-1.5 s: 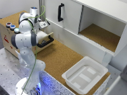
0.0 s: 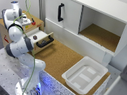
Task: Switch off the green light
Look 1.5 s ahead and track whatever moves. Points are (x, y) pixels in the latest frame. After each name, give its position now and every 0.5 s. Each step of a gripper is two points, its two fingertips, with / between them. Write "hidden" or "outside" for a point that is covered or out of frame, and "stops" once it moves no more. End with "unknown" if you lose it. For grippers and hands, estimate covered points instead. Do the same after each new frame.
gripper: (24, 28)/(17, 30) (24, 28)/(17, 30) (21, 23)/(15, 26) (17, 23)/(12, 26)

